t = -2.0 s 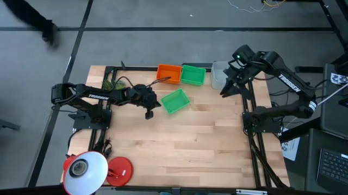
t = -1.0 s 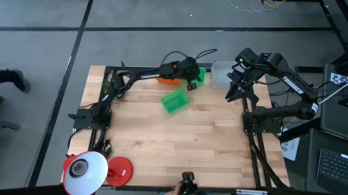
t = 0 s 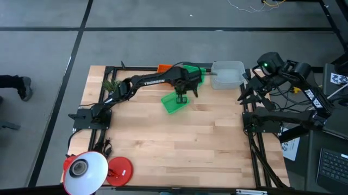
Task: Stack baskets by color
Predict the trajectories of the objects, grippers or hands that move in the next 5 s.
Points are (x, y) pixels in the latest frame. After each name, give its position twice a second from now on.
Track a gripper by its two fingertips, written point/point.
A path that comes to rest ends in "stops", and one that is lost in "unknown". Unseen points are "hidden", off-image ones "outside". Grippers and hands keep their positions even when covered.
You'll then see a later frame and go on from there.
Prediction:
robot's left gripper: (182, 90)/(182, 90) (181, 79)/(181, 79) (161, 72)/(161, 72) (155, 74)/(155, 74) (168, 71)/(168, 71) (199, 87)/(199, 87) (195, 85)/(195, 85) (195, 81)/(195, 81) (198, 79)/(198, 79) (171, 78)/(171, 78) (151, 74)/(151, 74)
robot's right gripper: (240, 104)/(238, 101) (241, 105)/(239, 101) (241, 105)/(239, 101) (241, 105)/(239, 101) (241, 105)/(239, 101) (241, 104)/(239, 101) (241, 104)/(239, 101) (241, 104)/(239, 101) (241, 104)/(239, 101) (222, 95)/(220, 92) (190, 104)/(190, 101)

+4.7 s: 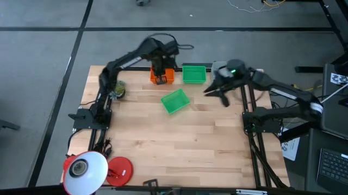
green basket: (175, 101) (175, 101) (175, 101) (175, 101) (175, 101) (175, 101) (175, 101) (178, 97) (187, 73) (195, 65) (194, 71)
robot's left gripper: (161, 75)/(161, 75) (140, 78)/(140, 78) (135, 93)/(135, 93) (135, 94)/(135, 94) (138, 101)/(138, 101) stops
robot's right gripper: (206, 96)/(205, 93) (184, 105)/(183, 102) (177, 107)/(176, 104) (179, 106)/(178, 102) (178, 111)/(177, 108) (178, 112)/(177, 110) (179, 111)/(178, 108) (181, 107)/(181, 106) (188, 85)/(188, 85) (195, 75)/(195, 75) (195, 78)/(195, 78)

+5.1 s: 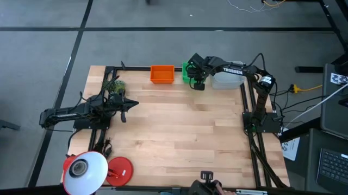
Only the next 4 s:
robot's right gripper: (196, 78)/(196, 78) (198, 82)/(198, 79) (206, 101)/(207, 98) (216, 112)/(216, 110) (223, 112)/(222, 109) (220, 118)/(219, 114) stops

